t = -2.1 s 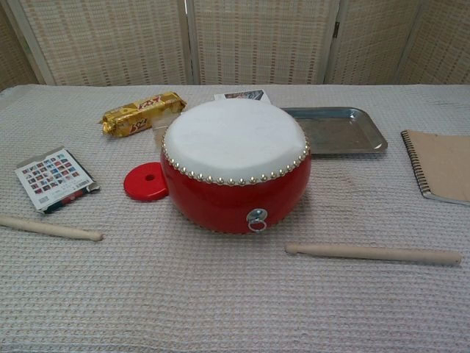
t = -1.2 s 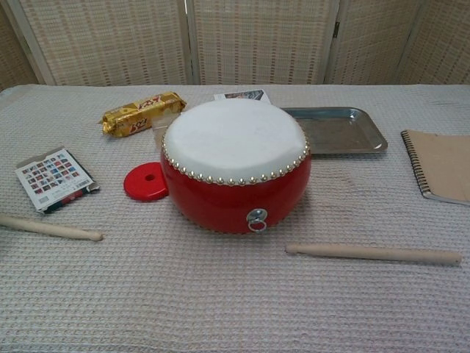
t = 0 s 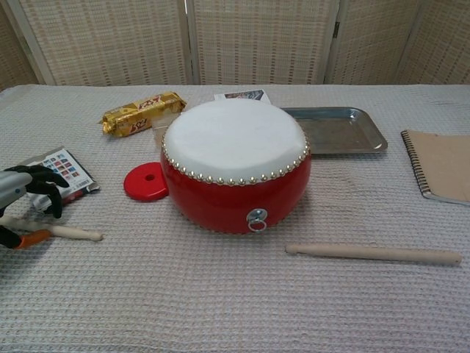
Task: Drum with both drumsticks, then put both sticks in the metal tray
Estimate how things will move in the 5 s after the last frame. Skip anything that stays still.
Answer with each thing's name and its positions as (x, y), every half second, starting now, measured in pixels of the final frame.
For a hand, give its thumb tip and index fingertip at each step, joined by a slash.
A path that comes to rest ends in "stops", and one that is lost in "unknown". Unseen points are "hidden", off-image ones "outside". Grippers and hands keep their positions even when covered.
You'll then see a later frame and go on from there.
wooden drumstick: (29, 225) (29, 227) (31, 205) (23, 159) (13, 158) (3, 153) (10, 149) (18, 155) (1, 165) (0, 181) (0, 185)
left robot hand: (49, 233)/(57, 216) (51, 236)/(56, 224) (54, 205)/(55, 193) (22, 152)/(22, 143) (7, 139)/(16, 137) (4, 133)/(18, 131) (6, 128)/(26, 127) (6, 131)/(26, 130) (0, 139)/(7, 132) (0, 159)/(0, 154) (4, 165)/(6, 171)

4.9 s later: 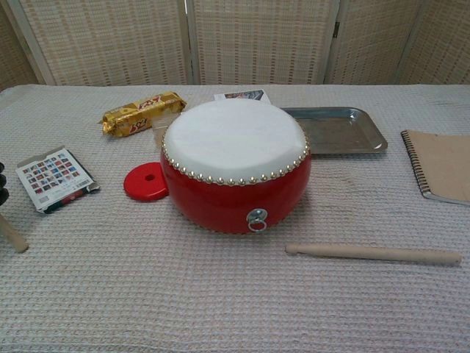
wooden drumstick: (0, 185) (0, 183) (0, 182) (0, 182) (1, 176) (0, 173) (0, 132) (0, 124) (0, 128) (0, 125) (0, 119)
wooden drumstick: (373, 254) (373, 254) (373, 254) (373, 254) (373, 254) (373, 254) (373, 254) (373, 254) (373, 254) (371, 240) (372, 175)
left robot hand: (0, 163)/(2, 167) (21, 171)/(19, 186) (37, 192)/(23, 200) (46, 211)/(24, 212) (43, 209)/(22, 213) (32, 197)/(7, 206) outside outside outside outside outside
right robot hand: outside outside outside outside outside outside (458, 249)/(422, 203) (386, 256)/(367, 228) (346, 260)/(335, 243) (342, 252)/(333, 239) (363, 168)/(358, 159)

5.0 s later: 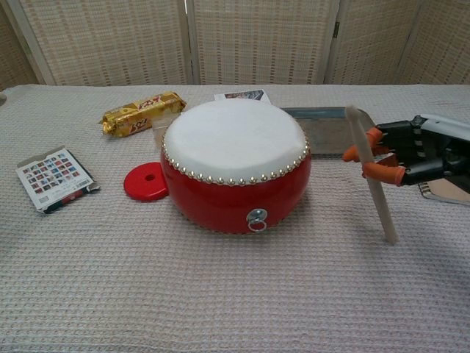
wooden drumstick: (0, 119) (0, 121) (0, 126) (0, 127) (0, 128) (0, 129) (0, 129) (0, 131) (0, 129) (4, 110) (59, 94)
wooden drumstick: (372, 175) (397, 149) (408, 157) (431, 166) (437, 173) (433, 177) (410, 160) (408, 163) (441, 155) (427, 104) (341, 88)
left robot hand: outside outside outside outside outside outside outside outside outside (29, 124)/(6, 125) (70, 112)/(47, 112)
right robot hand: (363, 168)/(358, 159) (403, 134)/(390, 125) (413, 141)/(396, 134) (418, 161)/(409, 162) (402, 190)/(408, 194) (383, 210)/(402, 209) (364, 212)/(405, 211) (372, 188)/(411, 193) (406, 178)/(430, 171) (410, 128)/(424, 118) (341, 105)/(349, 97)

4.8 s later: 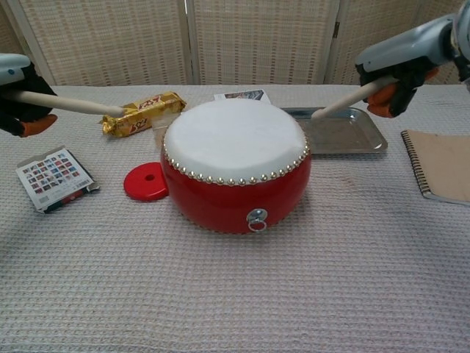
wooden drumstick: (40, 99) (88, 86) (124, 103) (141, 105) (138, 101) (137, 100) (143, 106) (146, 114) (142, 95) (146, 103) (152, 115)
wooden drumstick: (372, 88) (294, 88) (291, 88) (288, 90) (281, 81) (279, 82) (285, 73) (282, 72) (287, 90) (288, 76) (284, 61)
left robot hand: (56, 117)/(31, 118) (91, 104)/(70, 104) (117, 119)/(100, 116) (129, 119)/(114, 116) (126, 115)/(111, 113) (123, 110)/(109, 109) (127, 116)/(113, 115) (132, 126)/(117, 123) (129, 105)/(113, 105) (133, 112)/(118, 111) (138, 127)/(122, 126)
right robot hand: (368, 108)/(377, 99) (302, 101)/(307, 94) (302, 98)/(304, 91) (301, 99)/(301, 92) (292, 93)/(294, 86) (290, 94)/(292, 87) (297, 85)/(300, 77) (293, 82)/(298, 75) (298, 101)/(302, 94) (299, 86)/(304, 79) (295, 73)/(301, 65)

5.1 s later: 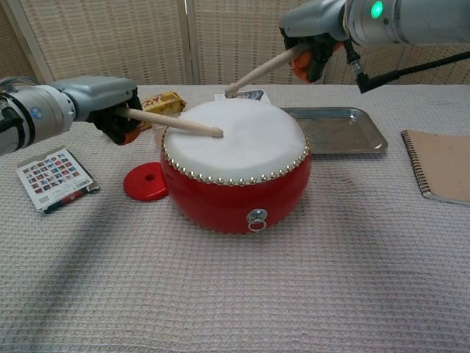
wooden drumstick: (153, 118) (143, 93) (148, 115) (121, 74) (95, 79) (78, 80) (70, 78) (83, 75) (128, 79) (158, 64) (183, 61)
wooden drumstick: (283, 59) (303, 99) (297, 62) (300, 96) (343, 86) (344, 97) (328, 135) (326, 129) (327, 132) (328, 140) (328, 135)
left robot hand: (140, 130)/(123, 129) (131, 104)/(115, 103) (136, 127)/(120, 125) (115, 91)/(95, 90) (93, 96)/(72, 94) (78, 97)/(56, 95) (70, 95)/(48, 93) (79, 91)/(59, 90) (117, 91)/(98, 90) (144, 77)/(128, 76) (164, 75)/(149, 74)
right robot hand: (294, 71)/(300, 63) (312, 113)/(318, 106) (303, 77)/(311, 68) (307, 107)/(313, 99) (341, 102)/(346, 93) (338, 115)/(338, 100) (329, 129)/(321, 115) (320, 118)/(307, 99) (311, 63)/(284, 39) (287, 82)/(257, 55) (244, 102)/(226, 81)

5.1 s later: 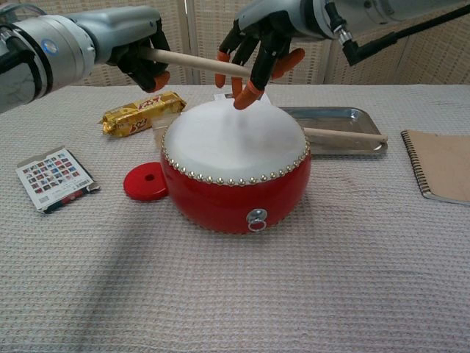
wooden drumstick: (188, 61) (195, 64) (201, 69) (210, 71) (220, 64) (223, 57) (227, 55) (233, 55) (237, 57) (242, 56) (249, 54)
left robot hand: (168, 74)/(153, 74) (173, 72)/(157, 73) (176, 79)/(162, 78) (178, 86)/(164, 84) (181, 84)/(166, 83) (181, 82)/(166, 82) (184, 83)/(168, 83) (185, 88)/(170, 83) (180, 90)/(179, 62) (175, 97)/(196, 28) (168, 93)/(187, 22)
right robot hand: (236, 106)/(220, 86) (216, 101)/(215, 90) (206, 90)/(207, 86) (215, 99)/(218, 89) (217, 113)/(222, 78) (212, 92)/(221, 72) (213, 88)/(223, 70) (218, 91)/(229, 73) (223, 95)/(233, 76) (230, 95)/(241, 77) (240, 98)/(250, 79)

